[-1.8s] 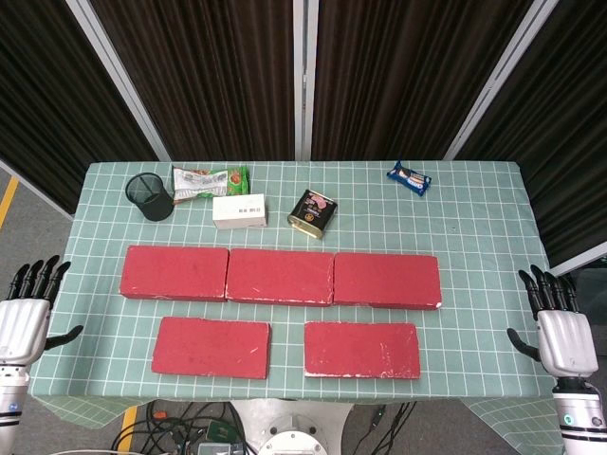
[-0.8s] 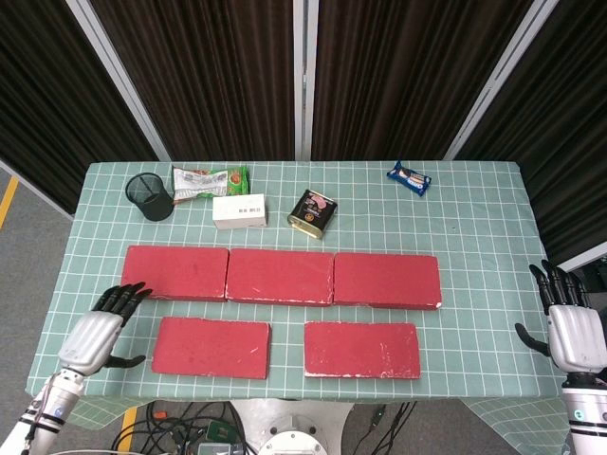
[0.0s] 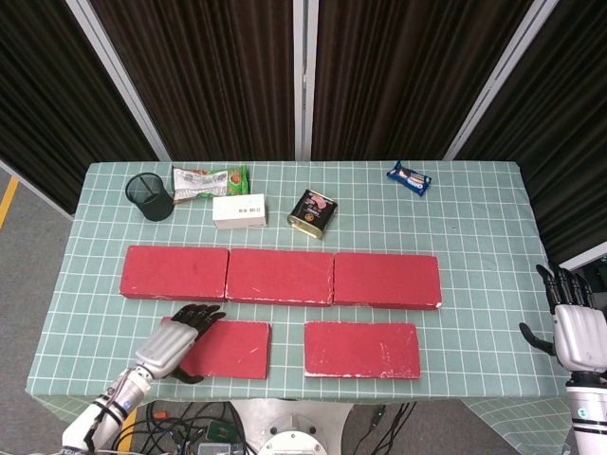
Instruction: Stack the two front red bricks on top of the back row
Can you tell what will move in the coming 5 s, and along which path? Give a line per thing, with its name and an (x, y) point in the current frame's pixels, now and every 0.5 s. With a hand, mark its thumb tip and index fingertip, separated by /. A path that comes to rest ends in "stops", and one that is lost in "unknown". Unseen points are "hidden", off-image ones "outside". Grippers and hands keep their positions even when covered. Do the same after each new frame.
red brick: (211, 348) (211, 348) (211, 346) (211, 346) (208, 338) (208, 299) (216, 273) (224, 270) stops
left robot hand: (202, 378)/(225, 314) (212, 379)/(234, 316) (214, 378)/(235, 316) (213, 377)/(234, 316) (211, 370)/(230, 307) (211, 331)/(229, 268) (219, 304)/(236, 243) (227, 299)/(243, 240) stops

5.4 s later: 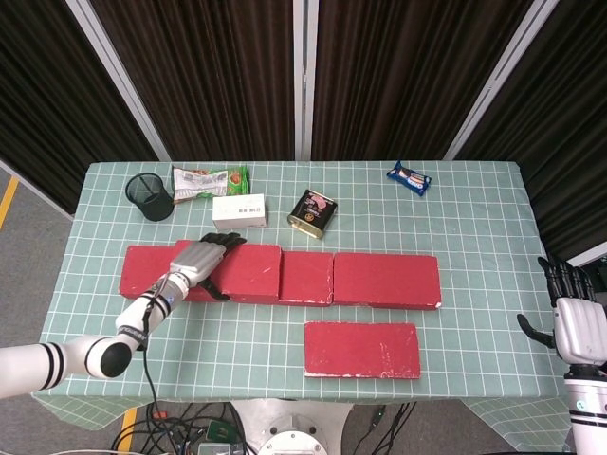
red brick: (361, 350) (361, 350) (361, 350) (361, 350) (361, 350) (361, 350) (361, 350) (361, 350) (358, 345) (359, 286) (352, 265)
left robot hand: (229, 298)/(247, 240) (229, 296)/(247, 238) (214, 295)/(230, 233) (174, 299)/(182, 231) (105, 317)/(96, 247) (92, 331)/(83, 261) (84, 336)/(75, 266) (80, 336)/(68, 267) stops
right robot hand: (519, 316)/(538, 258) (519, 315)/(538, 258) (512, 320)/(529, 262) (490, 337)/(498, 276) (443, 375)/(423, 307) (404, 383)/(376, 319) (383, 381)/(358, 319) (377, 381)/(351, 318) (375, 376)/(352, 313) (377, 320)/(358, 254) (367, 294)/(343, 233)

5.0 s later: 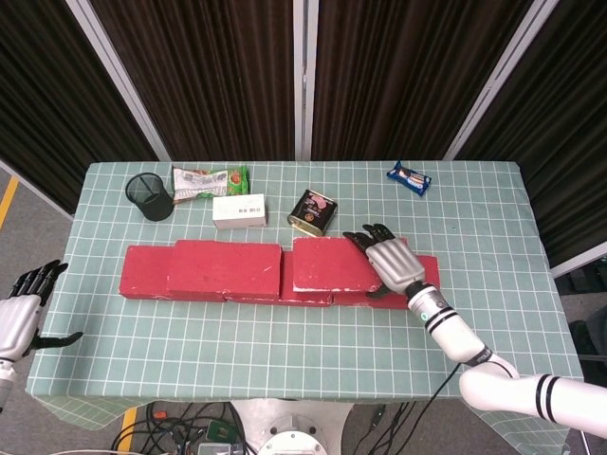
red brick: (352, 265) (340, 271) (341, 270) (337, 274) (337, 272) stops
left robot hand: (82, 334)/(67, 264) (84, 336)/(71, 267) (86, 337)/(74, 268) (86, 337)/(73, 268) (87, 338)/(74, 270) stops
right robot hand: (367, 294)/(343, 233) (359, 300)/(335, 239) (359, 298)/(335, 239) (355, 301)/(332, 242) (353, 300)/(331, 241) stops

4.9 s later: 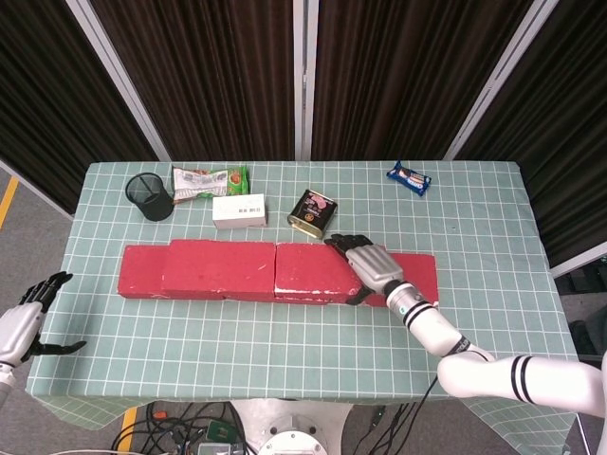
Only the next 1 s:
left robot hand: (85, 342)/(72, 275) (85, 340)/(72, 272) (74, 338)/(57, 270)
right robot hand: (346, 301)/(324, 241) (388, 298)/(372, 231) (461, 321)/(460, 252)

